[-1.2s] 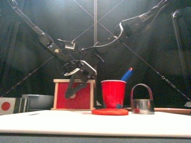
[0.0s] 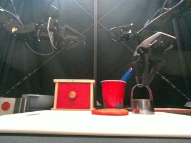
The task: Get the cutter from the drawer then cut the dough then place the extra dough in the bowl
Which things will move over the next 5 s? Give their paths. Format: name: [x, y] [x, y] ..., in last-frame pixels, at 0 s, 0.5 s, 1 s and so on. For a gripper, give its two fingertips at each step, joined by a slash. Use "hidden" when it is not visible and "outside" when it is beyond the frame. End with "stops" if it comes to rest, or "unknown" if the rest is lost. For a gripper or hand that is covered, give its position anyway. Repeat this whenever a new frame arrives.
round metal cutter with handle: [143, 102] [143, 102] [120, 88] [114, 93] [109, 97] stops
robot's left gripper: [79, 39]/[79, 32] [76, 44]/[76, 37] [72, 51]/[71, 45] [70, 53]/[69, 47] [69, 54]/[68, 48] [69, 54]/[68, 48] [74, 51]/[72, 44] [86, 67]/[85, 62] [90, 73]/[90, 69] [94, 80]/[95, 78] [93, 81]/[95, 79]
robot's right gripper: [145, 78]/[137, 81] [143, 83]/[139, 85] [122, 70]/[120, 72] [114, 74]/[112, 76] [111, 78]/[110, 80] [110, 71]/[106, 77] [117, 55]/[112, 61] [117, 71]/[110, 76] [121, 74]/[114, 79] [125, 77]/[117, 81] [122, 77]/[115, 82]

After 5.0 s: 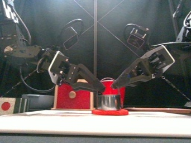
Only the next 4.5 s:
robot's left gripper: [93, 81]/[95, 79] [93, 84]/[93, 83] [89, 104]/[90, 104] [89, 104]/[89, 104] [93, 87]/[94, 84] [84, 71]/[83, 67] [87, 89]/[87, 89] [85, 97]/[83, 98] [87, 91]/[86, 91] [88, 97]/[87, 98]
robot's right gripper: [122, 77]/[115, 82] [120, 86]/[118, 87] [122, 102]/[121, 102] [122, 101]/[121, 102] [116, 90]/[113, 95] [110, 81]/[109, 87] [111, 79]/[108, 85] [111, 79]/[108, 85] [110, 78]/[107, 84] [111, 79]/[108, 85]

